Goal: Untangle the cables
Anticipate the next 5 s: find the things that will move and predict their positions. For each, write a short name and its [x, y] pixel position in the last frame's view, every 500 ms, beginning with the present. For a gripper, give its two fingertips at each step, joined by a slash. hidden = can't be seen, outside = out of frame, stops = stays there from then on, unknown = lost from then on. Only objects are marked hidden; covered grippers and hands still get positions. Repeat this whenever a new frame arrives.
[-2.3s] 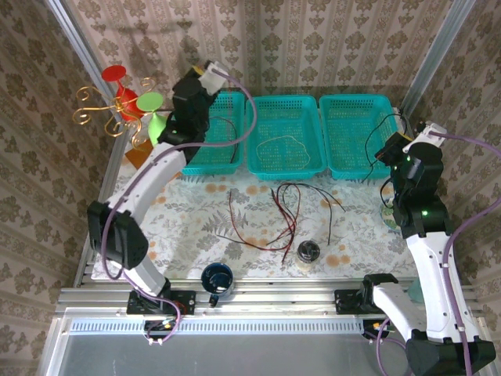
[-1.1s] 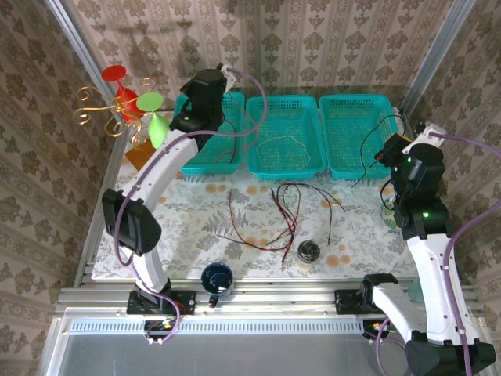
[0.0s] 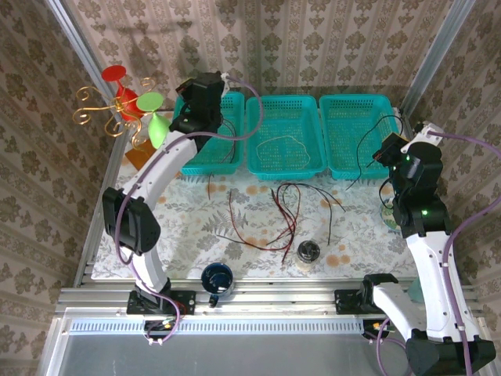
red cable: [221, 144] [216, 149] [214, 149] [213, 151] stops
robot's left gripper: [186, 85]/[187, 85] [200, 115]/[200, 115] [211, 111]/[212, 111] [219, 150]/[219, 150] [207, 146]/[219, 153] [204, 153]/[217, 158] [210, 165]/[220, 168] [214, 165]/[219, 167] [211, 148]/[221, 152] [211, 164]/[224, 168] [219, 166]/[219, 166]
robot's right gripper: [394, 135]/[395, 135] [394, 135]/[395, 135] [396, 134]/[397, 135] [400, 127]/[401, 127] [397, 124]/[397, 125] stops

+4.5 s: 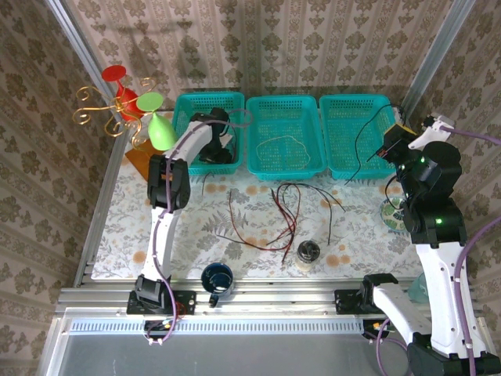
red cable: [211, 154] [212, 154] [211, 154] [211, 154] [211, 154] [210, 151] [205, 137] [200, 125] [204, 124] [207, 124] [211, 119]
robot's left gripper: [211, 164]/[223, 168] [219, 166]/[219, 166] [219, 163]/[222, 164] [218, 160]/[228, 164] [222, 164]/[226, 166] [222, 162]/[222, 163] [217, 141]/[217, 141] [213, 128]/[213, 128] [223, 128]/[223, 128] [226, 132]/[227, 132] [217, 125]/[234, 127]

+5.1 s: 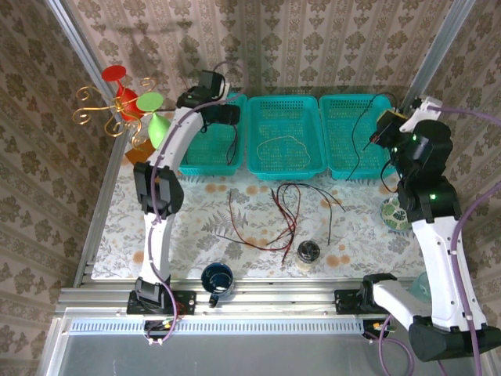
black cable: [363, 124] [359, 89] [350, 106] [346, 131] [347, 139] stops
robot's left gripper: [215, 114]/[234, 117] [207, 109]/[228, 112] [208, 137]/[228, 141] [208, 139]/[228, 142] [202, 136]/[225, 138] [200, 121]/[220, 122] [193, 98]/[209, 95] [180, 99]/[194, 94] [182, 96]/[195, 90] [179, 91]/[189, 87] [184, 88]/[184, 88]
robot's right gripper: [388, 112]/[389, 112] [388, 69]/[389, 70] [377, 78]/[378, 78] [359, 151]/[359, 151] [353, 128]/[381, 134] [352, 123]/[381, 131] [351, 109]/[379, 118] [340, 111]/[367, 120] [335, 109]/[363, 117] [329, 109]/[356, 117] [327, 110]/[354, 118]

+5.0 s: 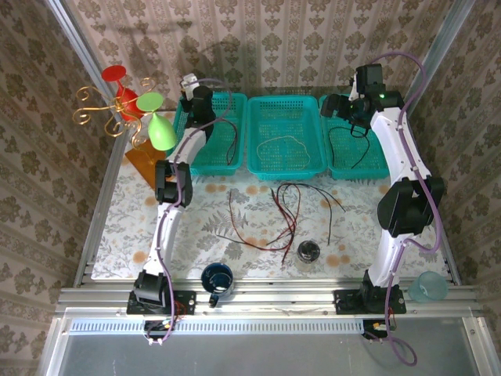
red cable: [208, 121] [208, 121] [208, 122] [208, 122] [207, 122] [210, 124] [212, 128] [211, 131] stops
robot's left gripper: [184, 88]/[184, 88] [177, 88]/[188, 83] [180, 94]/[188, 89] [177, 89]/[184, 85] [179, 89]/[180, 89] [189, 92]/[189, 92] [201, 94]/[201, 94] [205, 102]/[205, 102] [208, 123]/[208, 123] [214, 128]/[214, 128] [210, 133]/[221, 131]
robot's right gripper: [327, 110]/[354, 118] [327, 109]/[354, 117] [322, 109]/[349, 116] [319, 110]/[345, 117] [317, 110]/[344, 117] [317, 111]/[343, 117] [318, 116]/[345, 123] stops

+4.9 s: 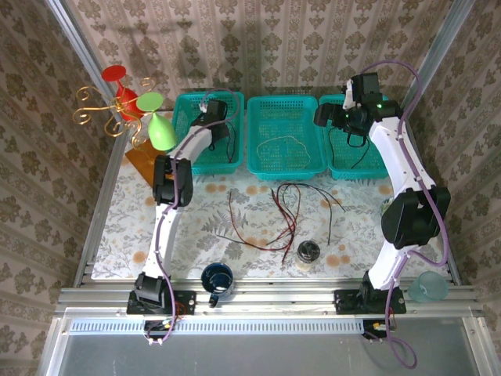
red cable: [262, 229] [262, 229] [262, 229] [262, 229] [262, 229] [260, 225] [271, 208] [283, 194] [289, 184] [286, 167] [279, 166]
black cable: [268, 233] [268, 233] [268, 233] [268, 233] [268, 233] [266, 230] [276, 215] [285, 203] [288, 195] [283, 185] [277, 187]
robot's left gripper: [211, 132]/[219, 130] [209, 119]/[227, 116] [212, 139]/[233, 138] [218, 163]/[238, 164] [217, 171]/[238, 171] [214, 172]/[235, 173] [213, 165]/[233, 169] [216, 182]/[236, 181] [241, 202]/[258, 198] [255, 165]/[270, 163] [260, 149]/[272, 148]
robot's right gripper: [319, 119]/[346, 125] [317, 144]/[344, 151] [300, 185]/[323, 188] [287, 216]/[299, 215] [286, 221]/[292, 220] [287, 214]/[288, 214] [291, 189]/[292, 189] [299, 171]/[300, 171] [298, 165]/[298, 165] [293, 150]/[293, 150] [285, 148]/[285, 148]

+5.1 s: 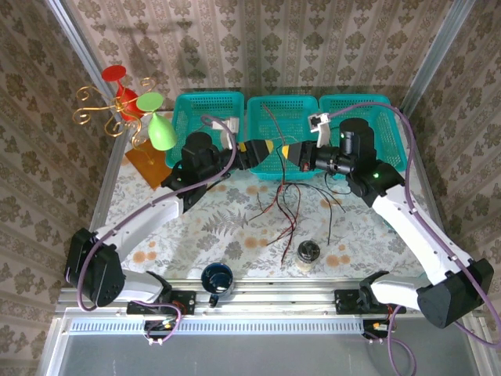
red cable: [278, 166] [281, 163] [285, 160] [289, 170] [288, 176] [283, 164] [239, 151] [194, 156] [216, 162] [219, 164] [220, 165]
black cable: [276, 188] [281, 180] [286, 172] [290, 183] [289, 190] [292, 172] [325, 156] [362, 158] [379, 118] [369, 98] [355, 125]
robot's left gripper: [260, 146]/[272, 145] [277, 129]/[283, 129] [283, 122]/[284, 122] [293, 129]/[293, 129] [297, 139]/[297, 140] [273, 134]/[273, 134] [223, 125]/[224, 125] [182, 118]/[183, 118] [209, 123]/[209, 123] [212, 134]/[213, 134] [215, 138]/[215, 138]
robot's right gripper: [284, 149]/[284, 149] [281, 153]/[282, 153] [301, 146]/[310, 154] [293, 139]/[301, 156] [265, 150]/[269, 166] [286, 147]/[286, 147] [351, 127]/[351, 128] [406, 137]/[407, 138] [404, 86]/[405, 87] [385, 40]/[386, 40] [361, 114]/[362, 114]

